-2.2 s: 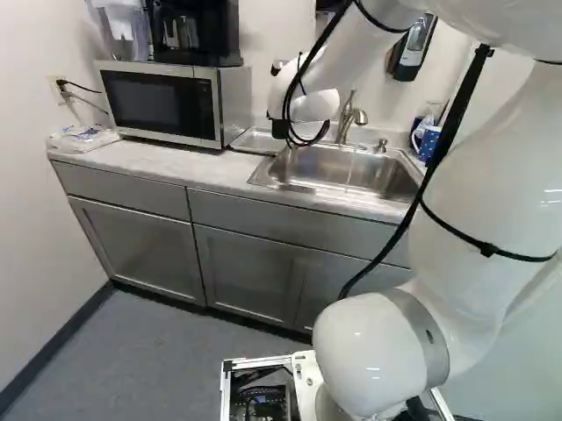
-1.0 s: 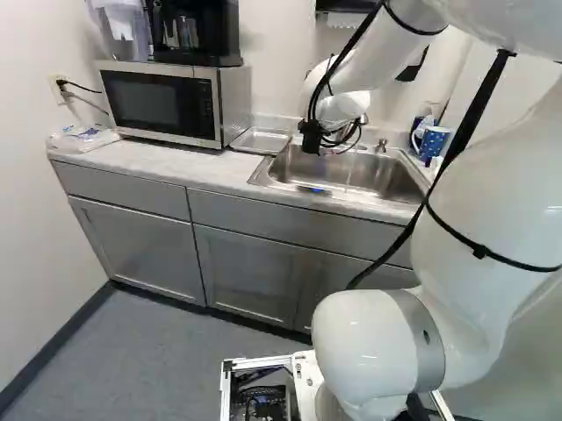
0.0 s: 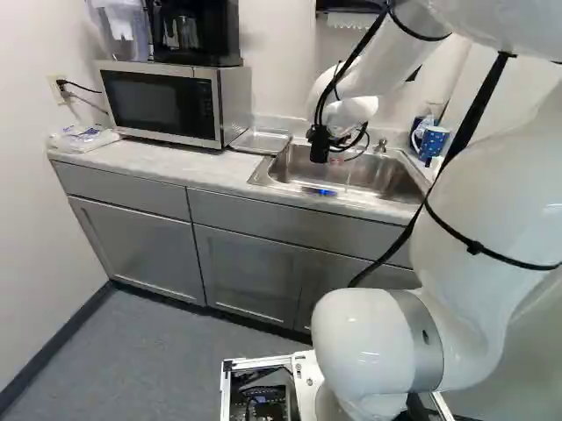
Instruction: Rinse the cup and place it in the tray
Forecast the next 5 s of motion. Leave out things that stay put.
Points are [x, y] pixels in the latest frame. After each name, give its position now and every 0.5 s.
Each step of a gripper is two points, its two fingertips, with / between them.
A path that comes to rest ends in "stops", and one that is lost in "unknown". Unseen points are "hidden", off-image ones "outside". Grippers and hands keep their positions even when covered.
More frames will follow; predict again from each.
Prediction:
black cup: [321, 143] [321, 148] [323, 151] [325, 153] [329, 154] [341, 156] [349, 158] stops
robot gripper: [311, 133]/[332, 135] [311, 138]/[332, 140] [313, 142]/[334, 144] [315, 144]/[336, 146] [319, 145]/[341, 147] [332, 148]/[353, 149] [339, 149]/[361, 151] stops

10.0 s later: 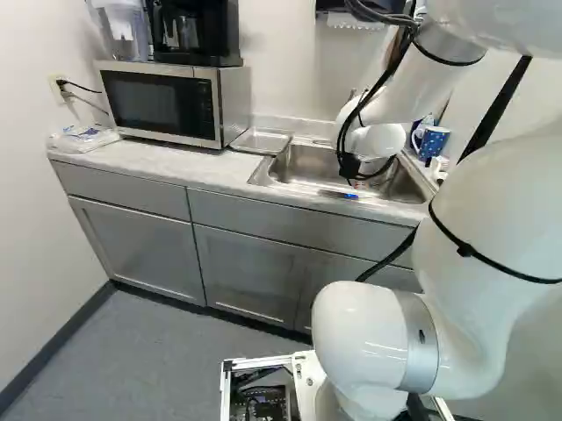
black cup: [350, 158] [350, 158] [344, 157] [331, 156] [321, 154] [318, 144] [312, 133] [309, 127] stops
robot gripper: [341, 149]/[362, 151] [341, 149]/[362, 151] [334, 149]/[355, 150] [322, 147]/[343, 149] [311, 145]/[332, 146] [308, 135]/[329, 137] [302, 124]/[323, 126] [300, 118]/[321, 121] [301, 116]/[321, 122] [303, 114]/[320, 125] [306, 112]/[319, 128]

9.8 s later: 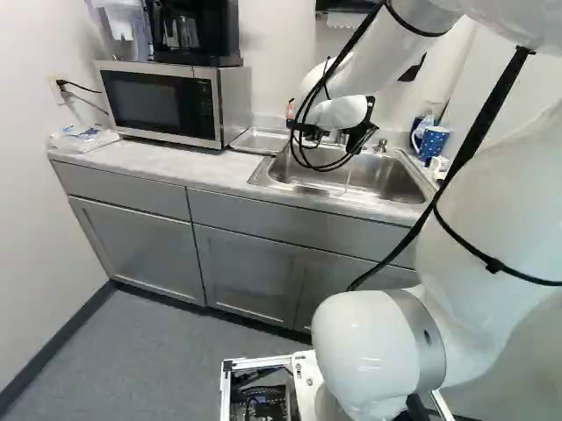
black cup: [311, 119] [310, 121] [310, 122] [309, 124] [309, 125] [309, 126] [309, 127] [309, 127] [309, 127] [301, 118] [288, 113]
robot gripper: [316, 110]/[310, 129] [314, 110]/[313, 129] [312, 110]/[315, 130] [308, 111]/[318, 129] [305, 113]/[320, 127] [303, 115]/[320, 124] [301, 117]/[321, 122] [300, 118]/[321, 120] [299, 118]/[321, 120] [292, 110]/[313, 111] [278, 105]/[299, 107]

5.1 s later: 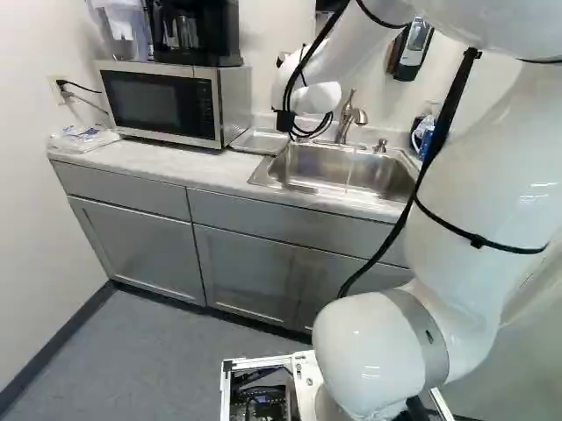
black cup: [285, 112] [273, 111] [262, 112] [258, 119] [256, 125] stops
robot gripper: [276, 104]/[297, 106] [262, 103]/[283, 105] [252, 104]/[273, 106] [247, 111]/[268, 113] [245, 116]/[268, 118] [242, 115]/[271, 118] [239, 114]/[274, 117] [238, 108]/[276, 111] [238, 99]/[276, 101] [239, 88]/[277, 91] [249, 80]/[286, 82]

